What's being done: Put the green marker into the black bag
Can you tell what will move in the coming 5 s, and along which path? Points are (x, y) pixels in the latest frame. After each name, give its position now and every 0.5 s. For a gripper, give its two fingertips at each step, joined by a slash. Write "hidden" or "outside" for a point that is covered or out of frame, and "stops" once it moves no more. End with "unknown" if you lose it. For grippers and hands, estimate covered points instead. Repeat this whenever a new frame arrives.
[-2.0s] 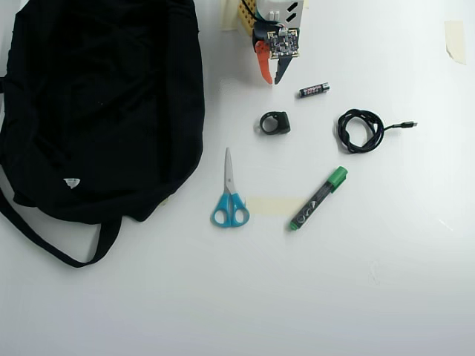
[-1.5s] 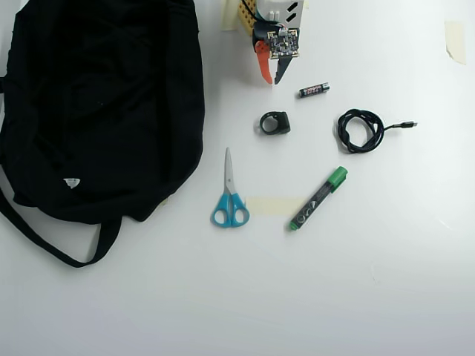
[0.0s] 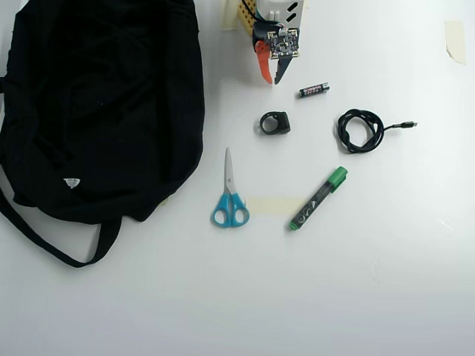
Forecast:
gripper: (276, 86)/(276, 86) (276, 86)/(276, 86) (277, 87)/(277, 87) (298, 96)/(298, 96) (351, 118)/(351, 118) (363, 148)/(363, 148) (349, 158)/(349, 159) (358, 169)/(358, 170) (328, 164)/(328, 164) (341, 168)/(341, 168) (342, 167)/(342, 167)

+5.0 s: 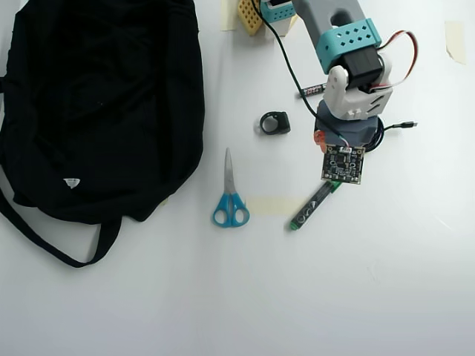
gripper: (342, 167)/(342, 167) (349, 170)/(349, 170) (343, 173)/(343, 173) (338, 182)/(332, 188) (333, 191)/(323, 201) (323, 203)/(312, 212) (323, 205)/(311, 215) (338, 202)/(327, 214) (336, 208)/(325, 220) (328, 207)/(315, 221) (325, 208)/(317, 216)

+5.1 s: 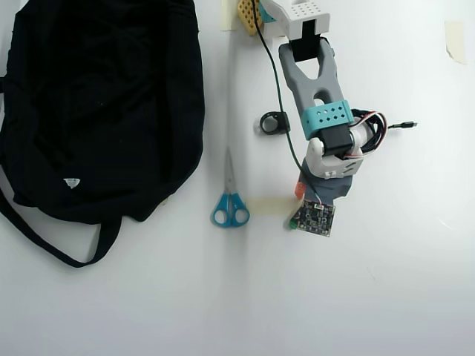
green marker: (314, 195) (325, 186) (336, 177) (341, 164) (339, 144) (330, 126) (300, 114) (246, 99) (151, 53) (111, 57) (114, 76)
gripper: (325, 208)/(318, 216) (324, 205)/(321, 208) (331, 195)/(328, 199) (358, 187)/(355, 190) (362, 175)/(360, 179) (339, 134)/(336, 139) (307, 136)/(304, 139) (249, 121)/(244, 123) (147, 77)/(141, 75) (89, 68)/(82, 63) (242, 143)/(242, 143)

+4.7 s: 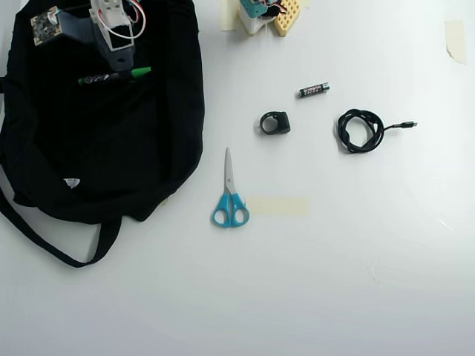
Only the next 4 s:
gripper: (113, 82)/(94, 73) (285, 150)/(284, 150) (286, 117)/(286, 117) (286, 116)/(286, 116) (289, 111)/(289, 111) (282, 90)/(282, 90) (278, 89)/(278, 89) stops

